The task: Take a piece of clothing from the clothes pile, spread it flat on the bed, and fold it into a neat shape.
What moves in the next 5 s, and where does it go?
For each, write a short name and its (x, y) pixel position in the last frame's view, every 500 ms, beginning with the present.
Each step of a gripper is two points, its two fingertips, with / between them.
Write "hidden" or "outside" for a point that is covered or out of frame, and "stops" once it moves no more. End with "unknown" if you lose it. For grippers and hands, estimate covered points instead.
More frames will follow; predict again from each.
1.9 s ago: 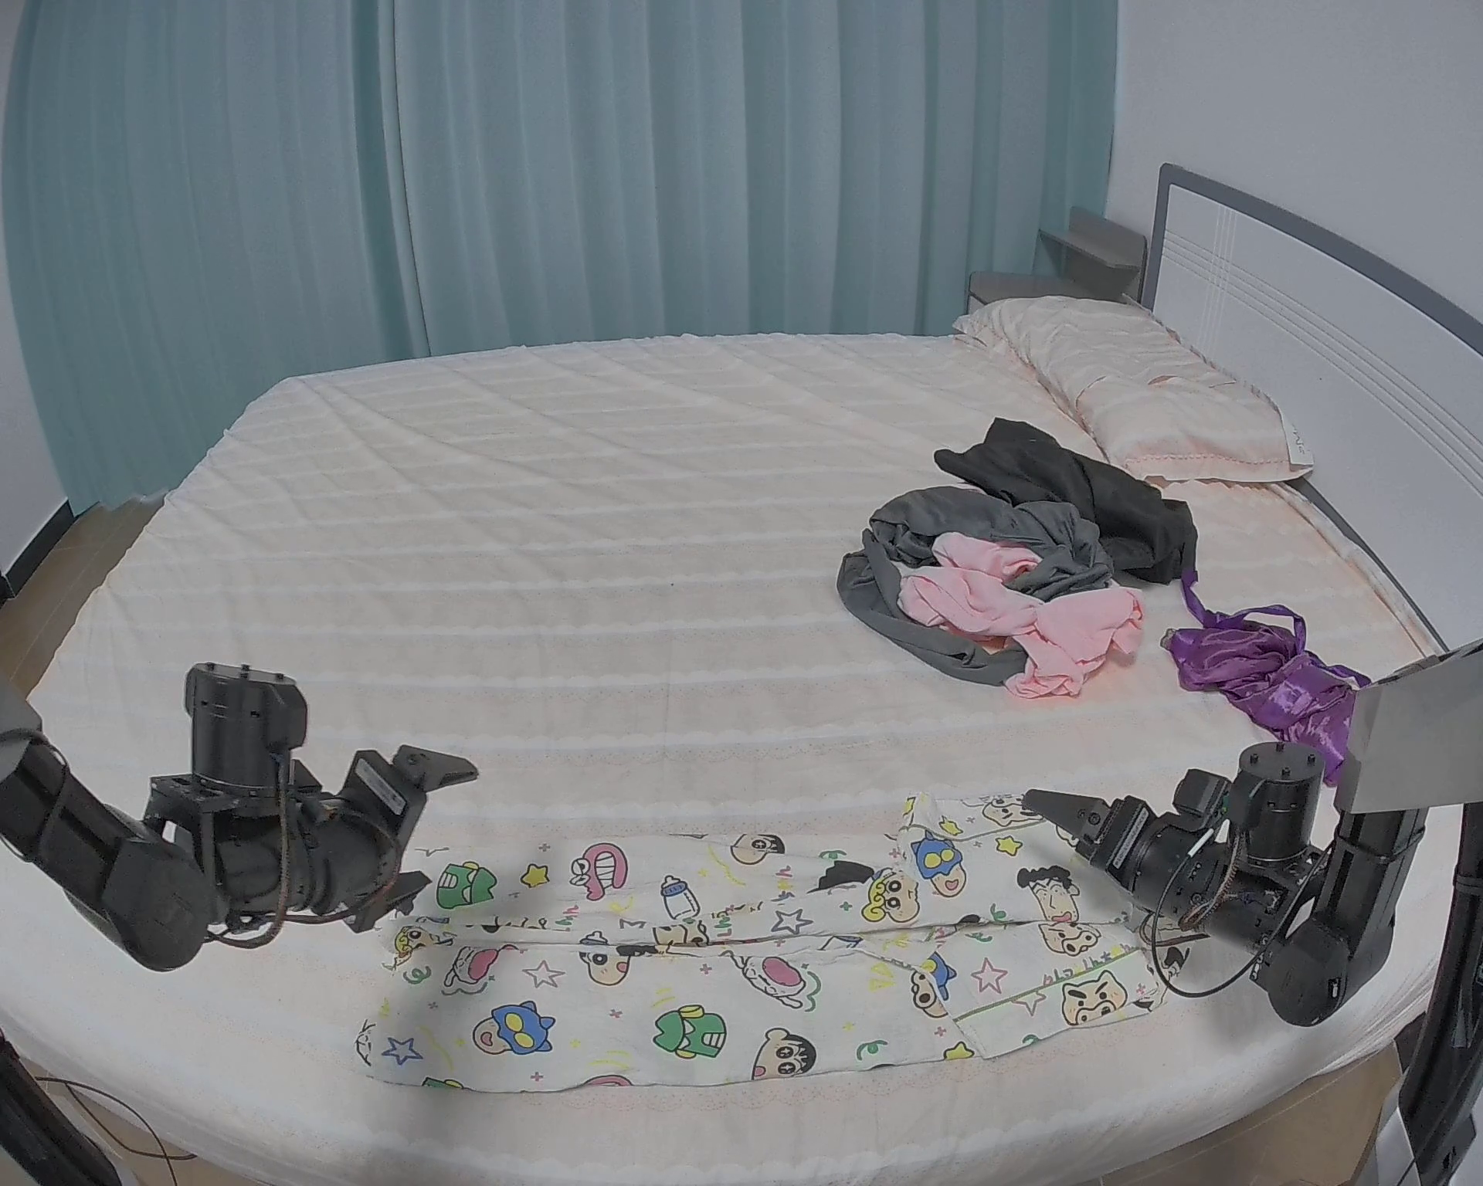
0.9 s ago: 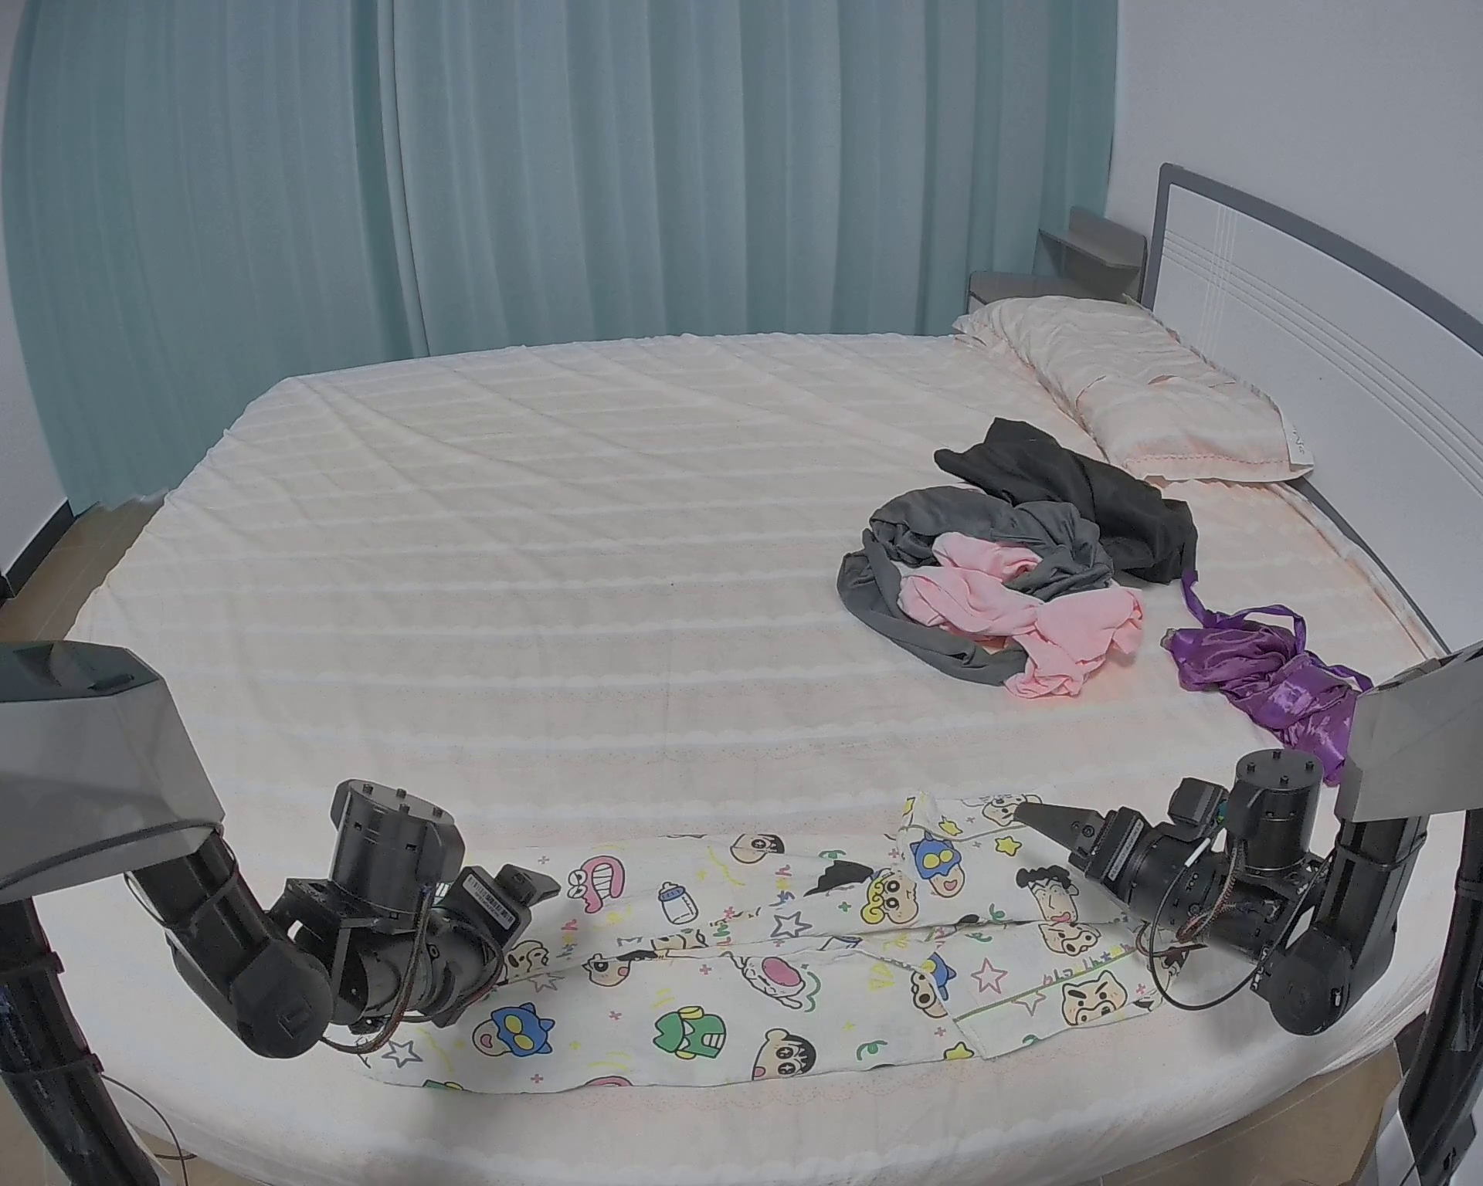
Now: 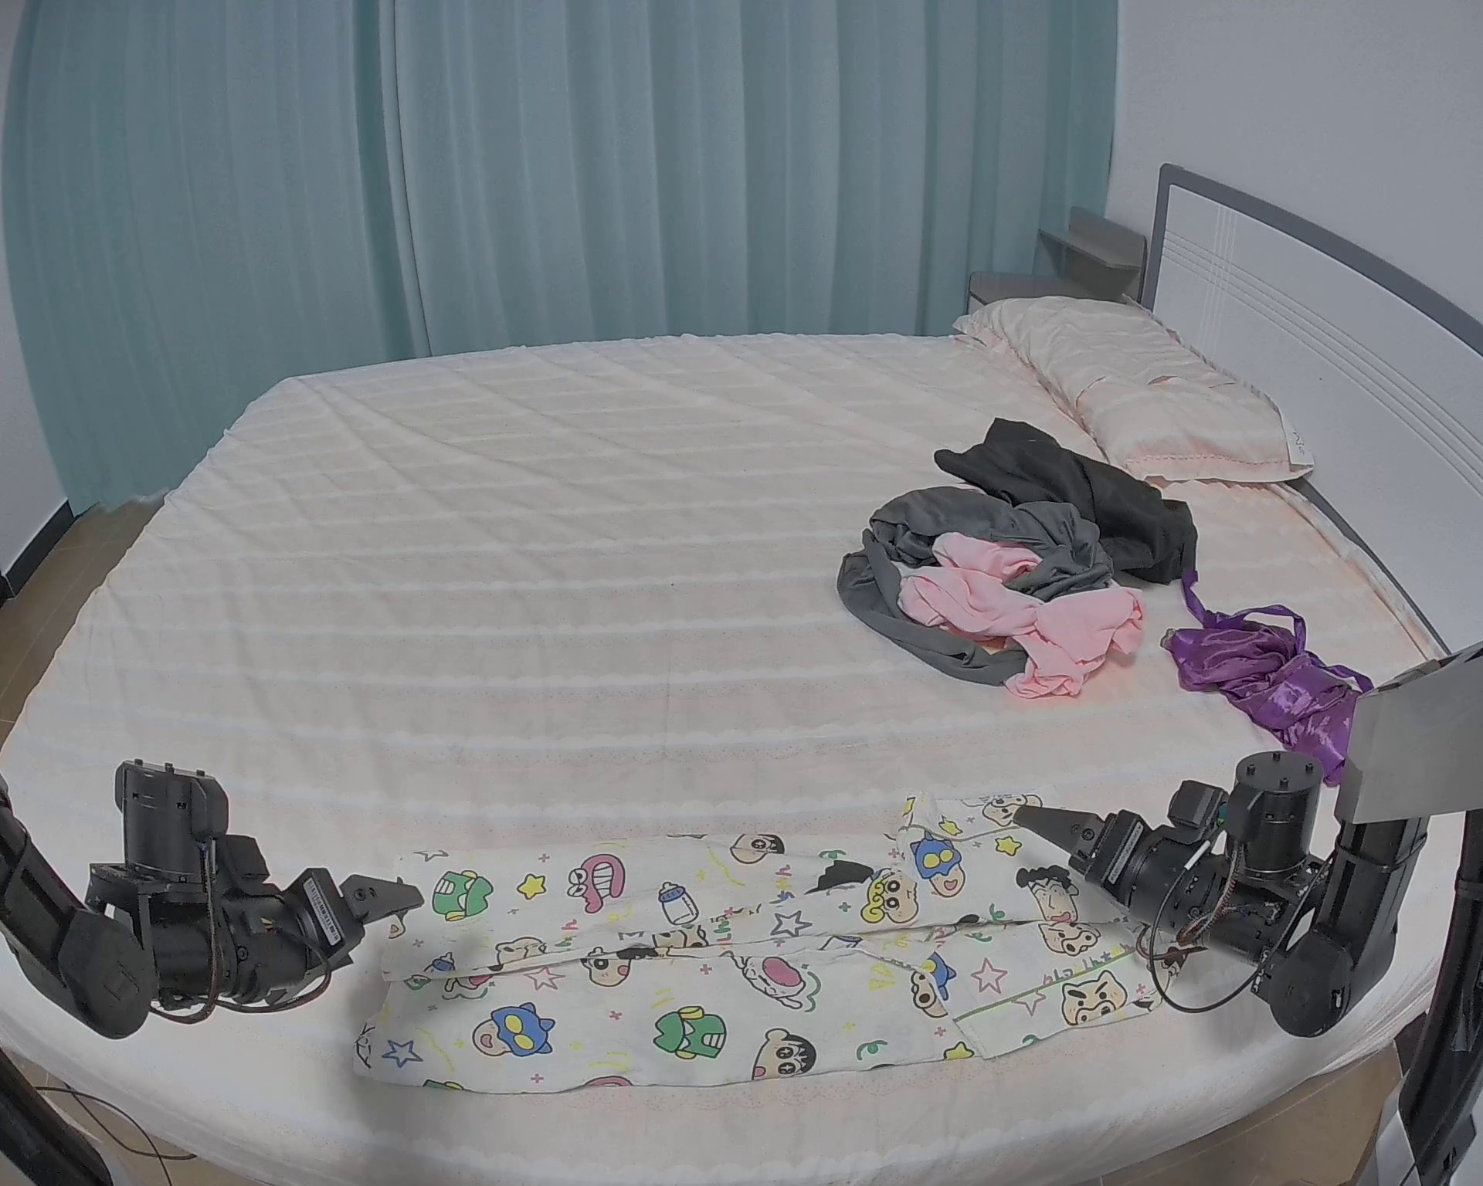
robot's left gripper: (348, 954)/(419, 898) (353, 953)/(421, 896) (368, 953)/(435, 898) (398, 930)/(402, 926) (385, 920)/(391, 915) (371, 961)/(438, 897) (394, 981)/(461, 917) (395, 984)/(459, 922) (415, 950)/(420, 945) (386, 966)/(433, 923) (393, 937)/(460, 855)

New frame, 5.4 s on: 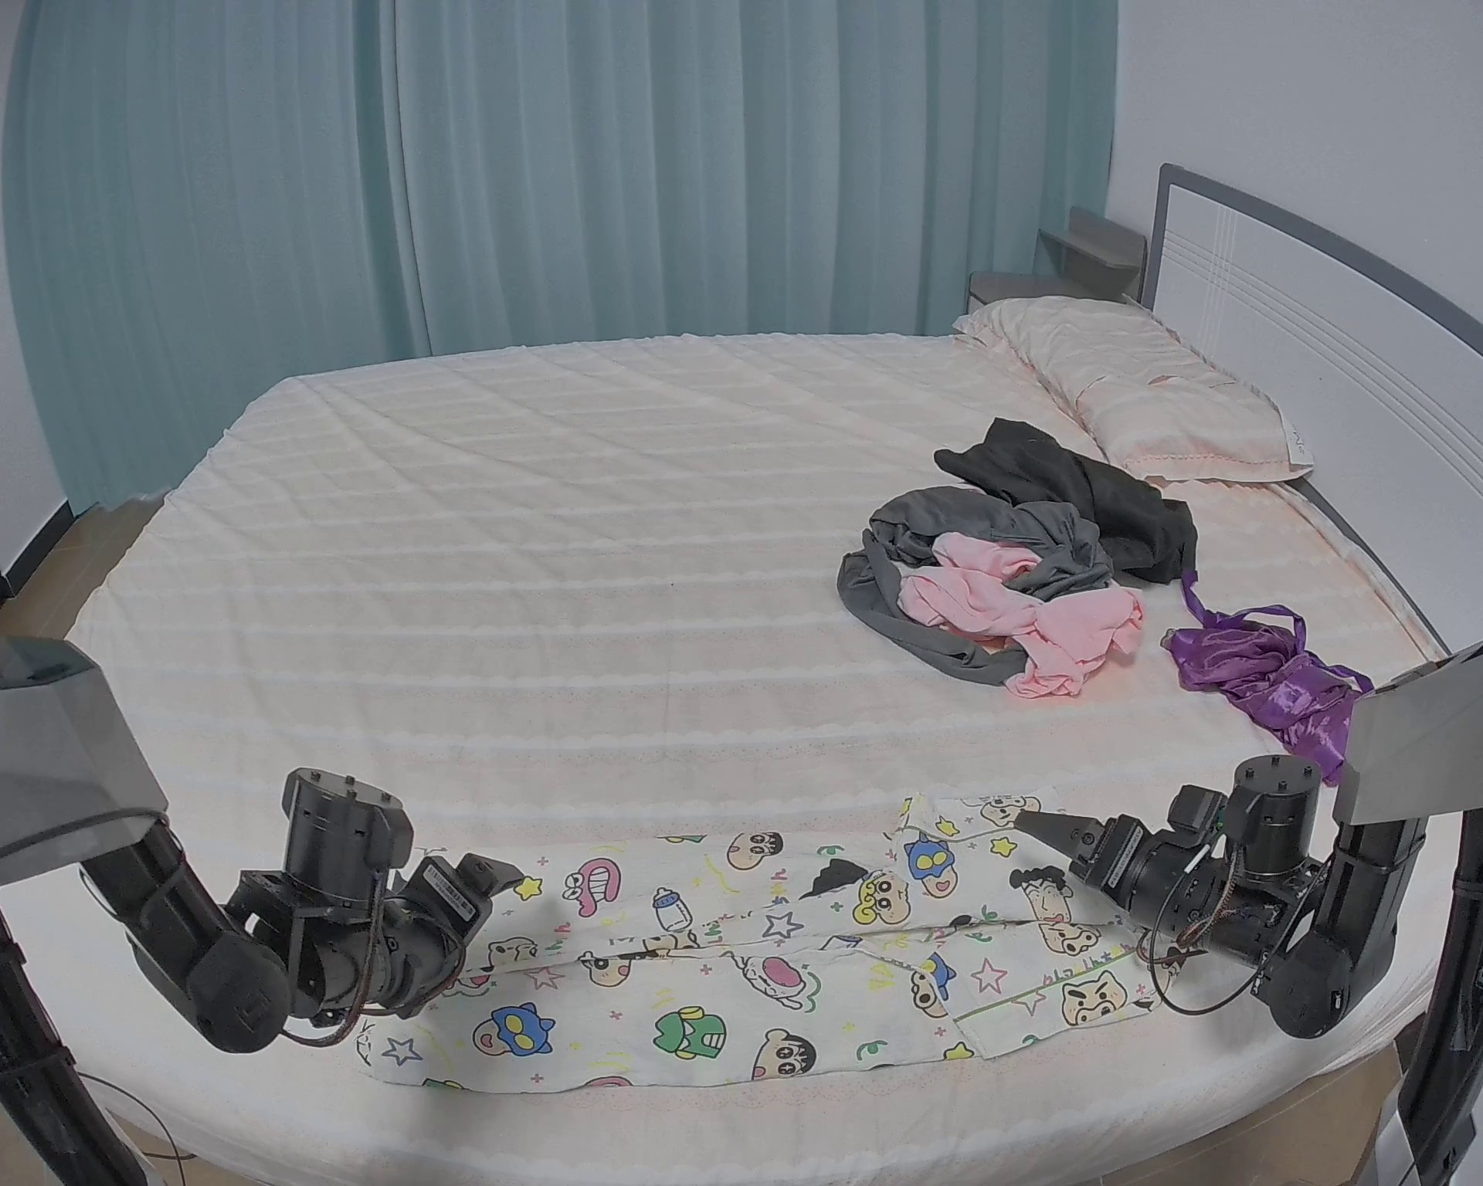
robot's left gripper: (451, 964)/(516, 877) (465, 983)/(527, 893) (451, 994)/(513, 905) (451, 950)/(457, 941) (452, 919)/(456, 915) (457, 810)/(461, 805) (439, 784)/(443, 779) (422, 887)/(427, 883) (441, 947)/(446, 944) (383, 965)/(464, 903) (362, 938)/(428, 858)
robot's right gripper: (1022, 818)/(1074, 863) (1024, 817)/(1076, 863) (1024, 818)/(1076, 864) (1022, 818)/(1074, 863) (1001, 770)/(1054, 813) (975, 796)/(1031, 835) (974, 805)/(1030, 844) (975, 812)/(1031, 850) (977, 816)/(1033, 855) (1033, 782)/(1089, 820) (1083, 849)/(1146, 876)

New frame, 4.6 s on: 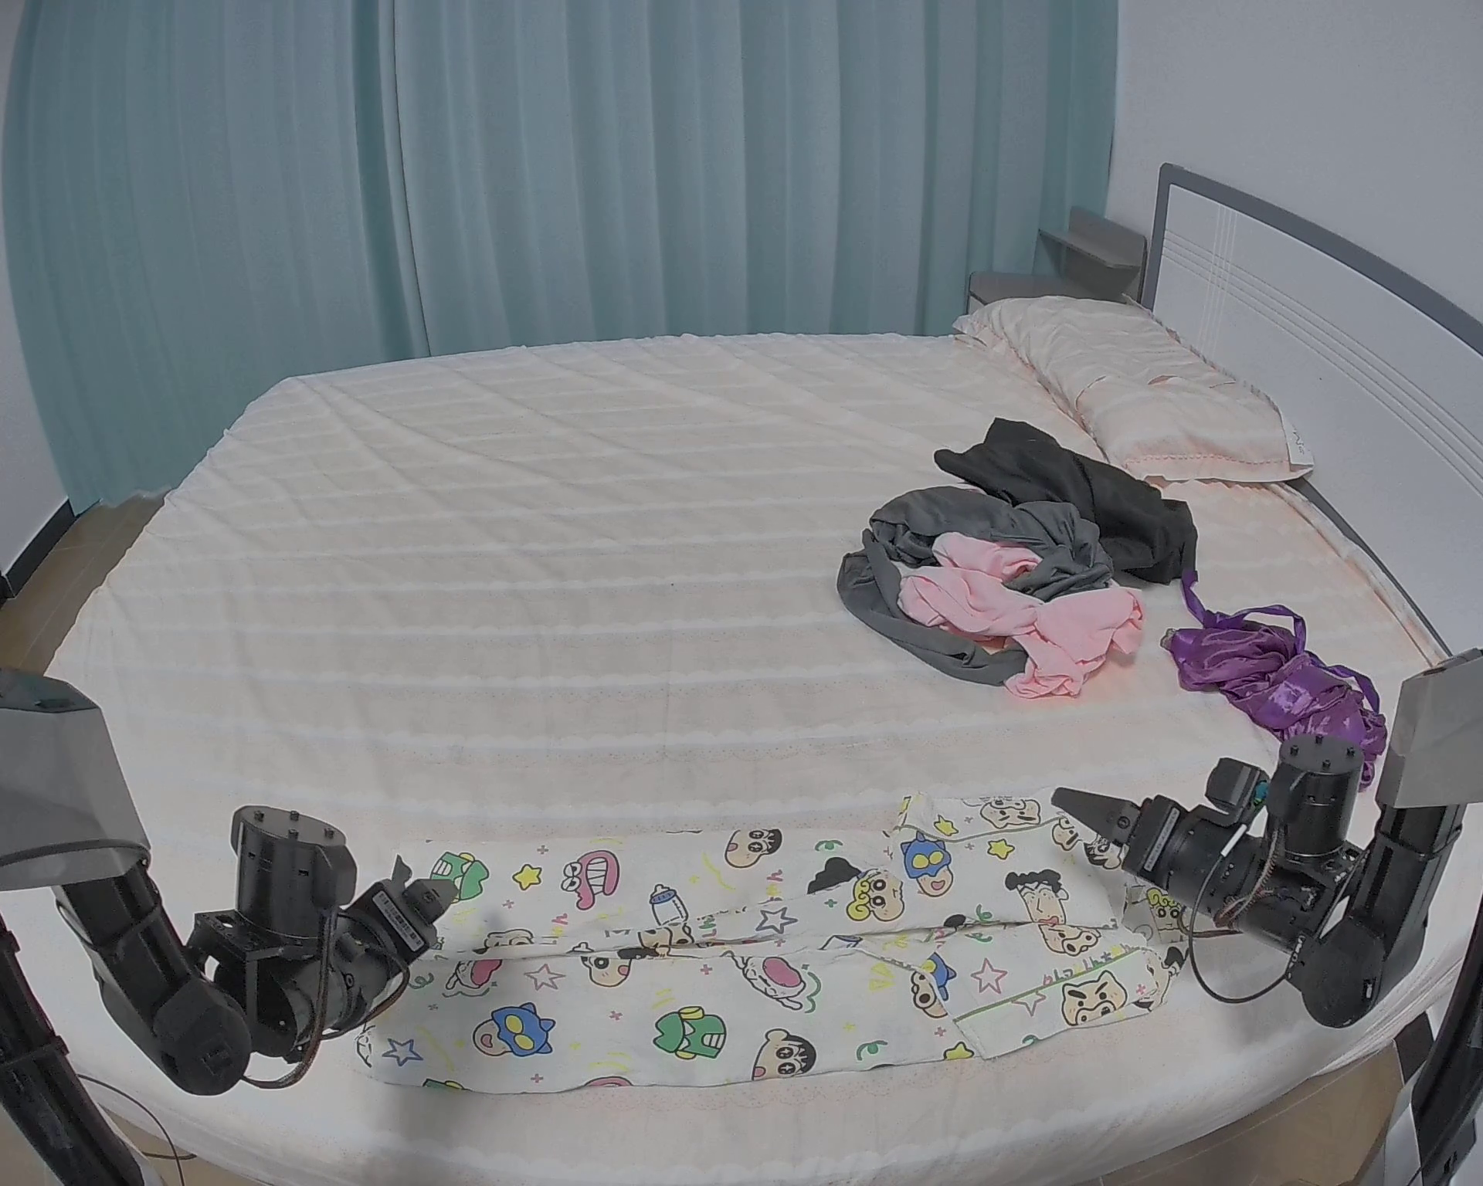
robot's left gripper: (373, 957)/(451, 891) (366, 939)/(430, 857) (367, 944)/(432, 862) (372, 943)/(431, 860) (379, 918)/(446, 869) (384, 894)/(457, 859) (414, 881)/(420, 878) (405, 843)/(409, 841) (407, 840)/(411, 838) (369, 874)/(443, 835) (360, 892)/(433, 851)
robot's right gripper: (1058, 792)/(1115, 827) (1075, 859)/(1139, 884) (1097, 871)/(1100, 872) (1103, 866)/(1115, 871) (1075, 862)/(1139, 887) (1073, 862)/(1137, 887) (1071, 862)/(1136, 887) (1069, 864)/(1134, 889) (1068, 869)/(1132, 893) (1067, 862)/(1129, 891) (1097, 844)/(1103, 847)

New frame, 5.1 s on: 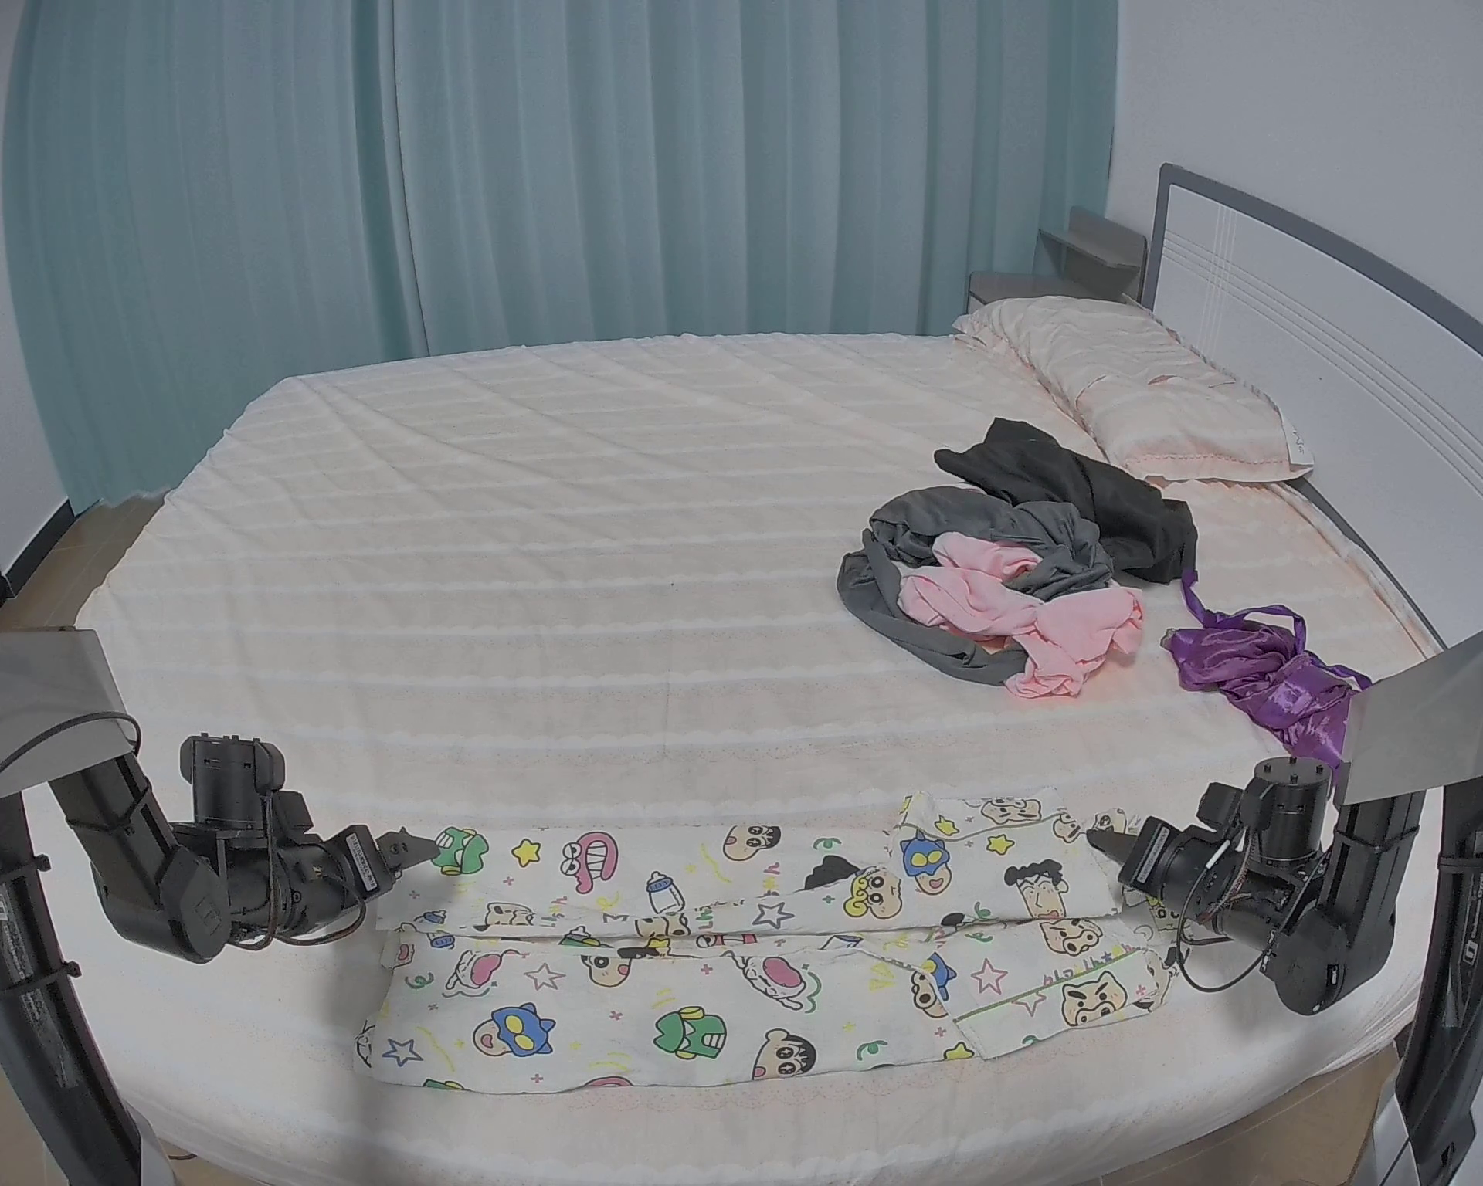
white cartoon-print shirt: (767, 945) (769, 945) (769, 945) (769, 945) (769, 945) (769, 945) (769, 945) (769, 946) (767, 947) (737, 946) (637, 941)
robot's left gripper: (360, 892)/(433, 851) (358, 900)/(431, 858) (340, 899)/(411, 855) (352, 929)/(433, 905) (386, 936)/(475, 926) (393, 947)/(488, 943) (365, 922)/(460, 914) (394, 942)/(489, 932) (444, 943)/(451, 942) (402, 921)/(409, 919) (287, 887)/(293, 885)
robot's right gripper: (1100, 836)/(1104, 837) (1100, 841)/(1116, 850) (1113, 847)/(1173, 880) (1142, 848)/(1199, 896) stops

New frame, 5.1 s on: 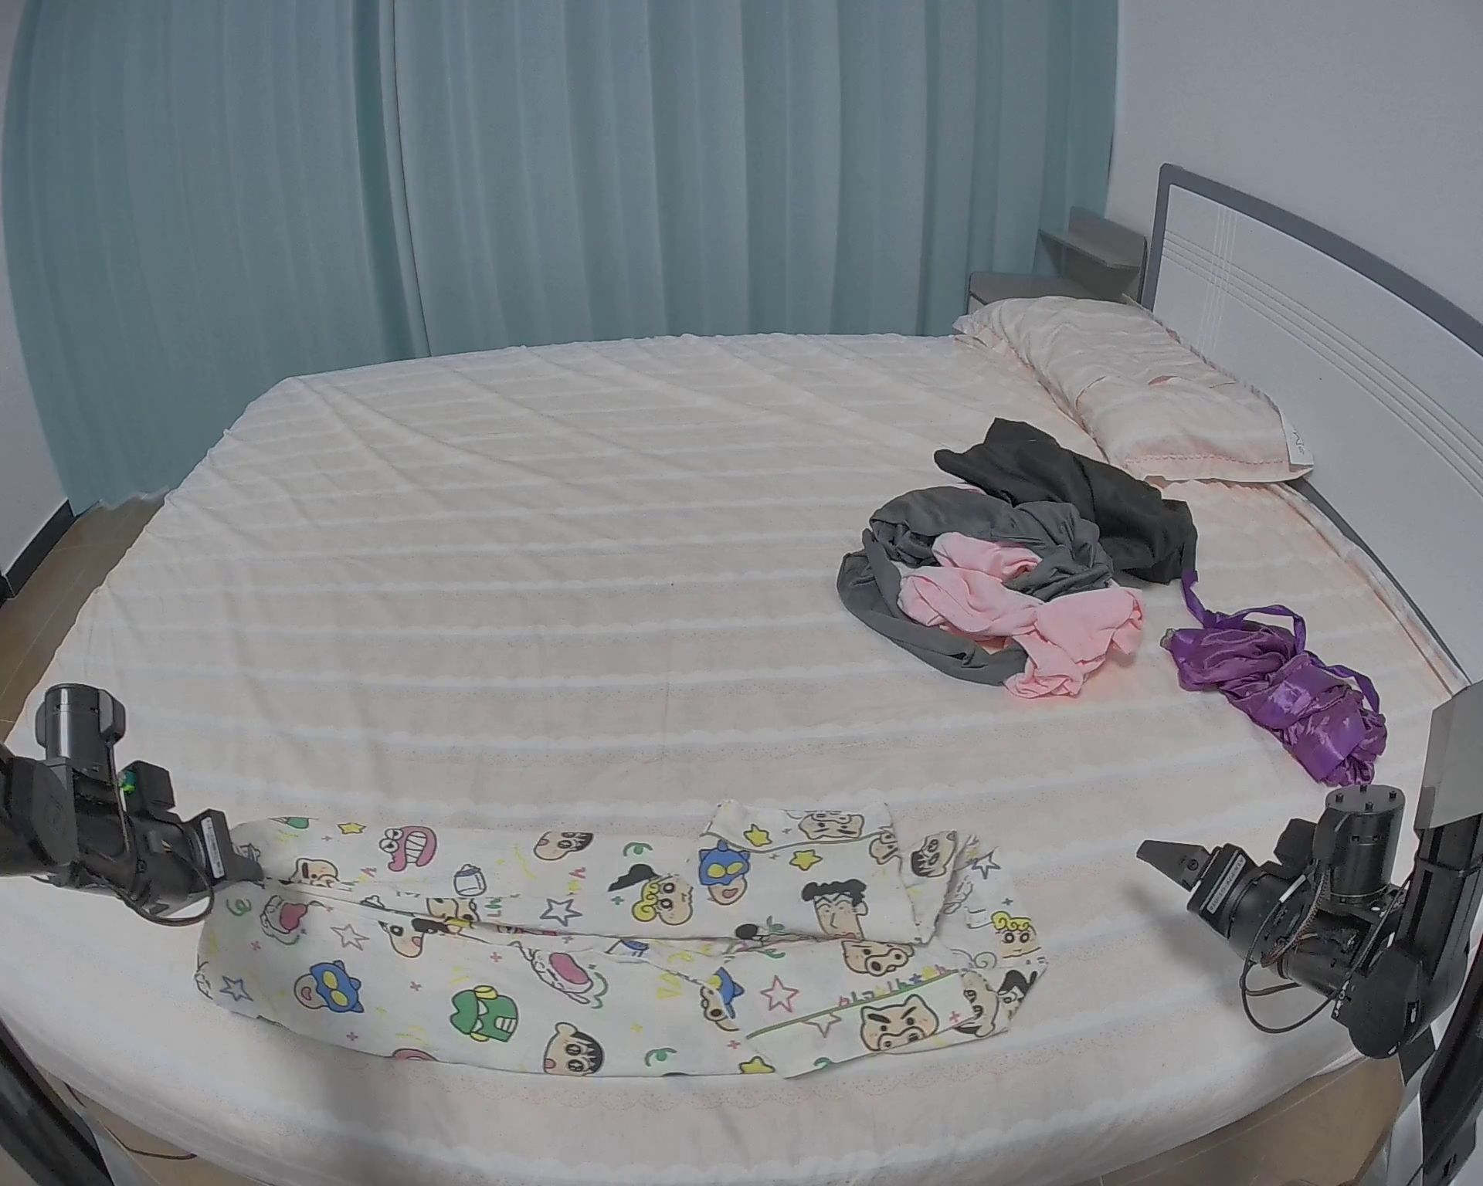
white cartoon-print shirt: (614, 940) (565, 938) (630, 943) (694, 947) (740, 948) (755, 945) (762, 945) (762, 945) (762, 908) (755, 899) (799, 908)
robot's left gripper: (256, 877)/(262, 874) (222, 847)/(227, 844) (400, 830)/(409, 828) (713, 844)/(725, 844) (849, 822)/(860, 820) (818, 834)/(928, 800) (777, 849)/(917, 799) (607, 918)/(725, 859) (532, 1012)/(628, 944) (518, 996)/(608, 934) (513, 999)/(600, 934)
robot's right gripper: (1145, 848)/(1200, 899) (1146, 848)/(1202, 899) (1147, 847)/(1202, 898) (1147, 846)/(1202, 898) (1145, 848)/(1200, 898) (1145, 848)/(1200, 899) (1146, 848)/(1202, 899) (1146, 847)/(1201, 900) (1139, 847)/(1193, 905) (1117, 849)/(1174, 904) (995, 779)/(1062, 822)

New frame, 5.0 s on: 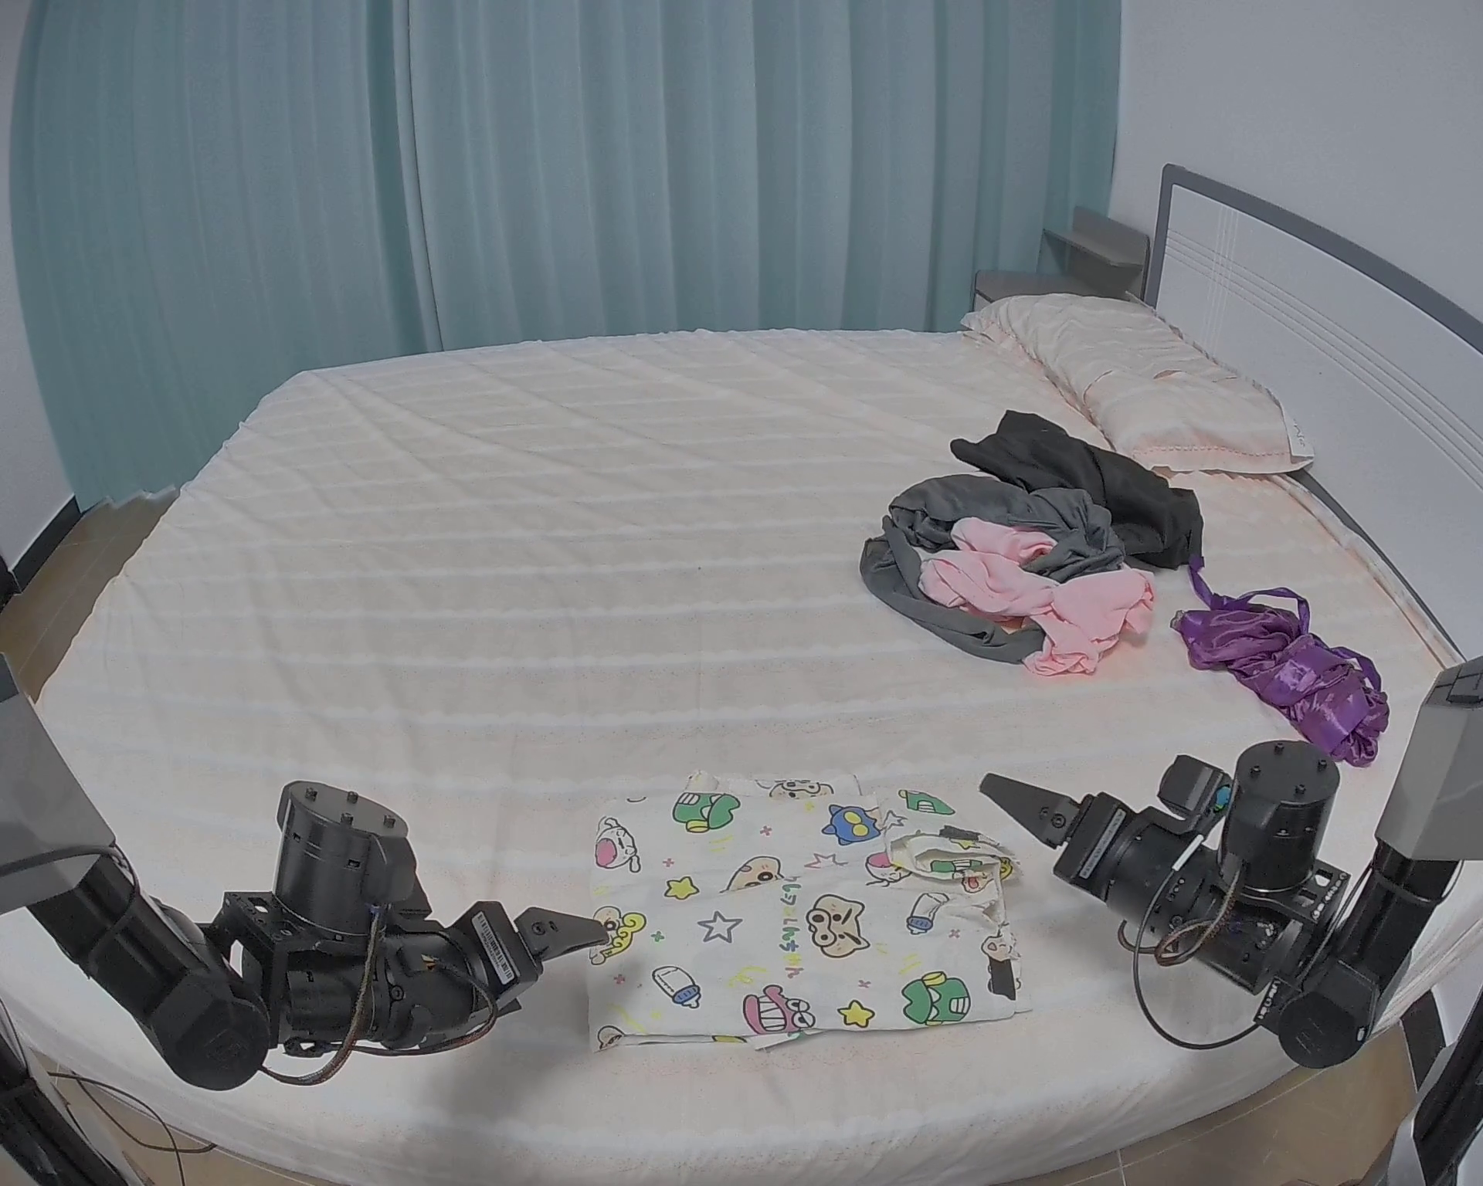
robot's right gripper: (995, 779)/(1062, 822) (873, 818)/(949, 861) (872, 811)/(945, 858) (935, 787)/(939, 790) (964, 770)/(967, 773) (966, 756)/(1005, 797) (995, 780)/(1056, 836) (971, 995)/(1053, 994) (949, 998)/(1033, 991) (995, 1001)/(1000, 1001) (1024, 1014)/(1030, 1013)

